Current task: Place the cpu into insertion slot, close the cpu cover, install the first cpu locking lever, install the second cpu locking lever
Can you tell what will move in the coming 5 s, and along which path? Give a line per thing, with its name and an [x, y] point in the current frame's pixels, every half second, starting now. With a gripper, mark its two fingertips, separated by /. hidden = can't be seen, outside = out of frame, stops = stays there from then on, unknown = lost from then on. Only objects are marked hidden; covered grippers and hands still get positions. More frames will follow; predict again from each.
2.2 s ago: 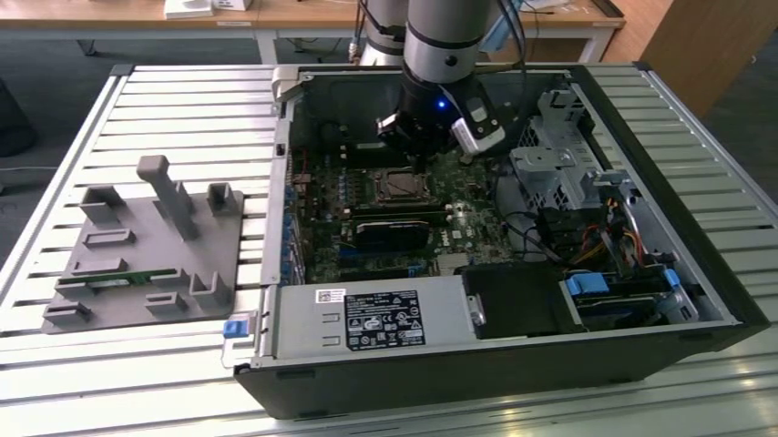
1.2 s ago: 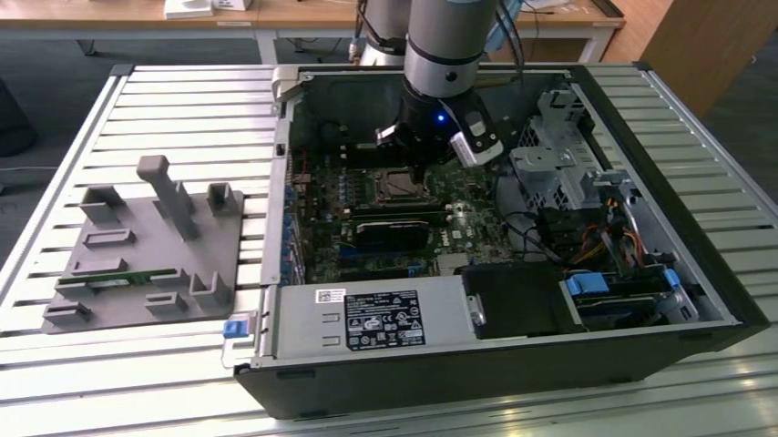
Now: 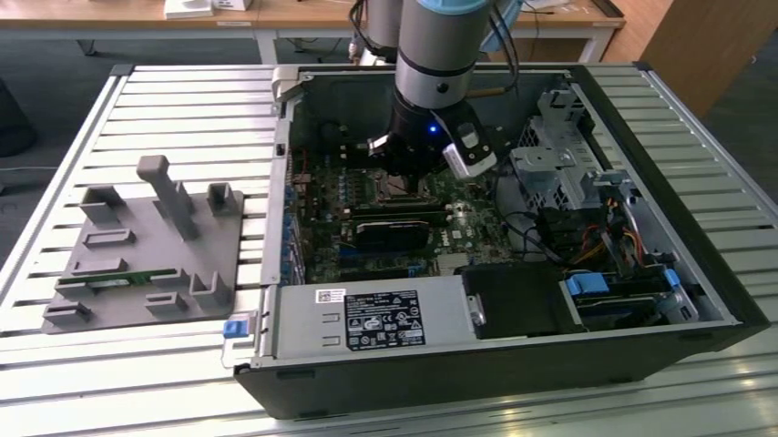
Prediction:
metal CPU locking lever: [418, 192] [415, 192] [412, 194] [411, 194] [409, 195] [407, 197] [406, 198] [404, 200] [403, 200] [403, 201] hidden
gripper: [410, 196]/[409, 196] [402, 198]/[402, 198] [399, 200]/[398, 200] [397, 200]/[397, 200] [395, 201]/[395, 201] [391, 201]/[390, 201] [389, 205]/[389, 205] [389, 209]/[388, 209] [387, 210]/[386, 210] stops

